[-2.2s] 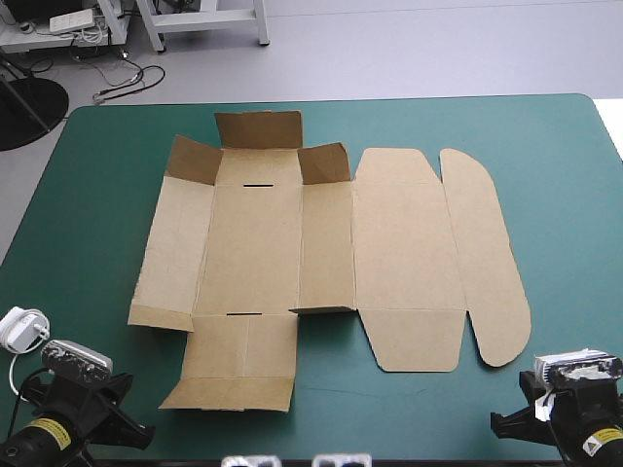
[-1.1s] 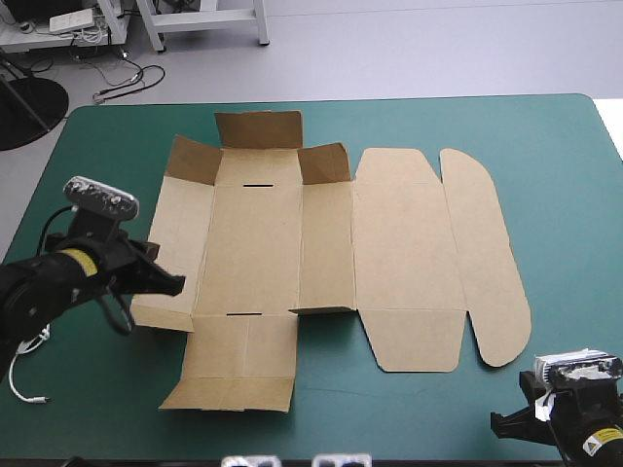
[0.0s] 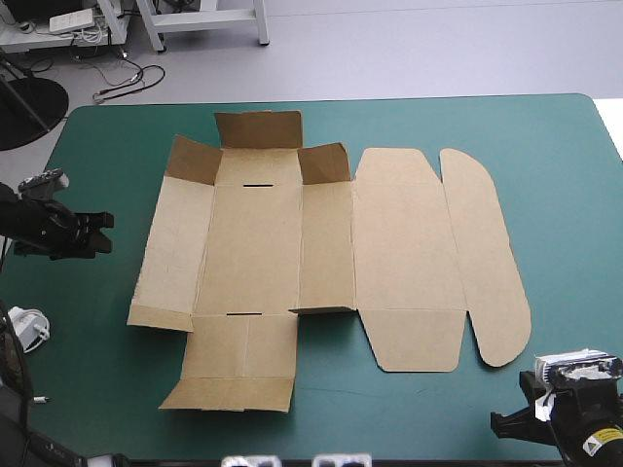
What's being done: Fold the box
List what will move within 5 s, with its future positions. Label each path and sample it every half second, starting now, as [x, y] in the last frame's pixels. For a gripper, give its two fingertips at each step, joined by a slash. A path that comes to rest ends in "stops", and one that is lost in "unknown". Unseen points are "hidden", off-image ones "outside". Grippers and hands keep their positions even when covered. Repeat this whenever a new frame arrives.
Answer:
brown cardboard box: [324, 260] [324, 260] [326, 260] [328, 260] [335, 259] [333, 271] [331, 284] [350, 304] [355, 307] stops
left gripper: [110, 246]/[94, 255] [136, 241]/[99, 258] [167, 250]/[142, 262] [196, 259]/[183, 266] [199, 256]/[193, 259] [236, 200]/[230, 200] [272, 145]/[268, 141] [315, 181]/[313, 176] [321, 196]/[319, 190] stops
right gripper: [520, 376]/[526, 372] [520, 376]/[526, 372] [520, 376]/[526, 372] [520, 376]/[526, 372] [520, 376]/[526, 372] [520, 376]/[526, 372] [520, 376]/[526, 372] [529, 335]/[534, 330] [525, 218]/[528, 212] [510, 163]/[512, 157] [495, 184]/[498, 179]

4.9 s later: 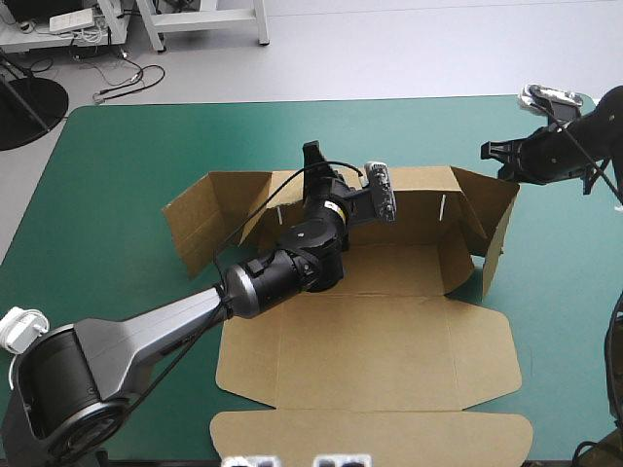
brown cardboard box: [356, 307] [352, 307] [351, 307] [351, 307] [355, 308] [365, 310] [368, 310] [369, 310] [368, 308] [358, 308] [342, 310]
left gripper: [317, 197]/[315, 191] [325, 197]/[323, 191] [325, 197]/[323, 191] [326, 197]/[324, 191] [329, 198]/[327, 192] [332, 200]/[331, 194] [337, 206]/[335, 191] [354, 220]/[354, 189] [345, 181]/[345, 149] [245, 156]/[245, 138] [81, 189]/[81, 192]
right gripper: [498, 178]/[501, 173] [470, 224]/[471, 218] [452, 242]/[453, 235] [445, 245]/[452, 250] [443, 247]/[454, 257] [447, 248]/[459, 253] [449, 249]/[461, 252] [449, 249]/[461, 252] [448, 247]/[460, 250] [439, 240]/[450, 243] [422, 231]/[432, 232]

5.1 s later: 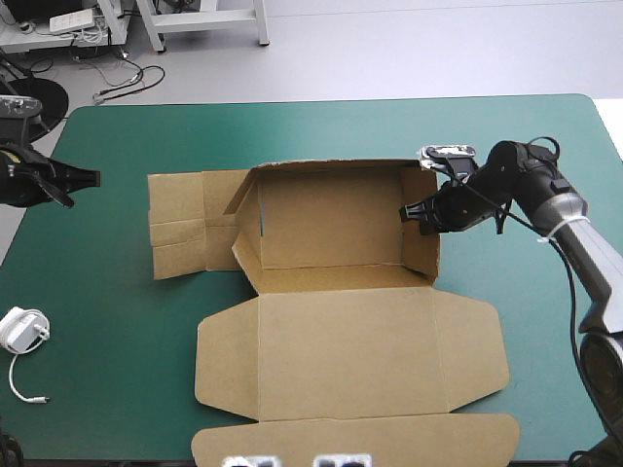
brown cardboard box: [341, 310] [339, 306] [337, 301] [336, 299] [342, 301] [334, 271] [303, 215] [312, 206] [327, 213] [324, 218] [315, 217]
left gripper: [64, 193]/[64, 197] [71, 205]/[71, 210] [77, 218]/[77, 223] [80, 223]/[80, 229] [72, 218]/[72, 224] [64, 200]/[65, 206] [73, 177]/[75, 183] [139, 138]/[141, 144] [195, 120]/[196, 127] [206, 127]/[203, 135] [206, 138]/[199, 148]
right gripper: [421, 231]/[430, 231] [419, 208]/[432, 208] [418, 185]/[434, 186] [412, 191]/[427, 191] [407, 203]/[418, 201] [416, 163]/[428, 162] [427, 103]/[440, 106] [424, 94]/[438, 99] [407, 100]/[421, 104] [390, 105]/[405, 109] [378, 110]/[392, 114]

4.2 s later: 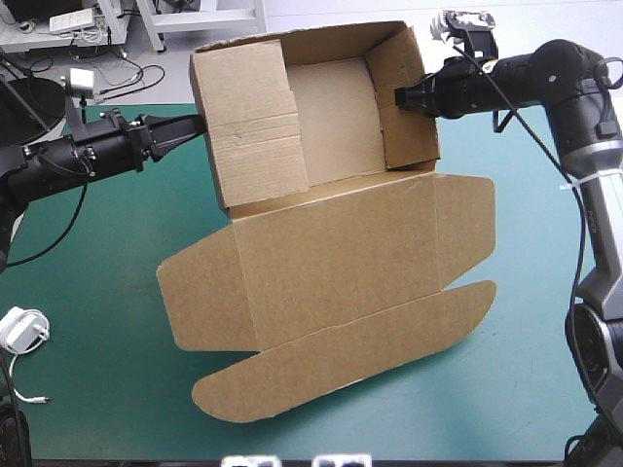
brown cardboard box: [330, 218] [321, 217] [312, 217] [303, 216] [298, 225] [301, 237] [305, 286] [303, 324] [306, 327] [315, 330] [316, 331]
left gripper: [205, 120]/[206, 127] [206, 131]/[202, 140] [206, 143]/[197, 152] [206, 154]/[193, 165] [195, 156]/[180, 169] [196, 164]/[181, 175] [223, 197]/[208, 202] [244, 222]/[230, 224] [251, 239]/[234, 238] [260, 248]/[238, 242] [248, 195]/[232, 191]
right gripper: [398, 102]/[413, 106] [386, 107]/[400, 111] [373, 112]/[387, 115] [361, 117]/[375, 120] [355, 120]/[369, 123] [364, 129]/[377, 131] [382, 190]/[392, 189] [387, 240]/[398, 237] [387, 240]/[404, 237] [387, 226]/[412, 221] [406, 189]/[423, 186]

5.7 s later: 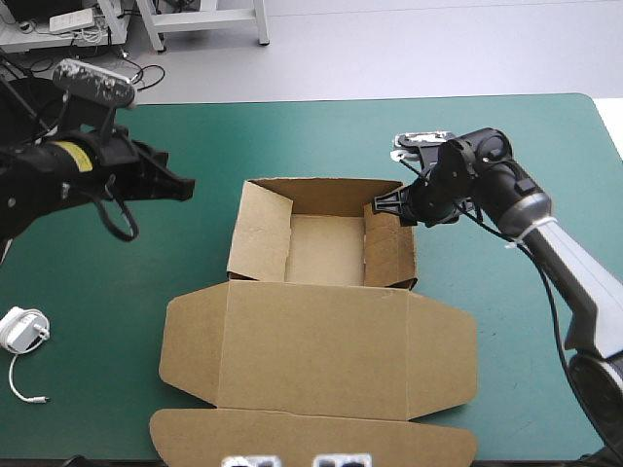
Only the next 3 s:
brown cardboard box: [316, 331] [334, 334] [470, 298] [520, 295] [541, 301] stops
left gripper: [162, 154]/[166, 159] [134, 320]/[141, 324] [101, 357]/[108, 360] [91, 357]/[98, 359] [90, 355]/[97, 358] [102, 361]/[109, 364] [114, 365]/[121, 368]
right gripper: [404, 225]/[428, 225] [400, 240]/[412, 236] [559, 207]/[569, 205] [608, 201]/[614, 200] [613, 206]/[614, 206] [569, 225]/[575, 220] [532, 308]/[538, 303]

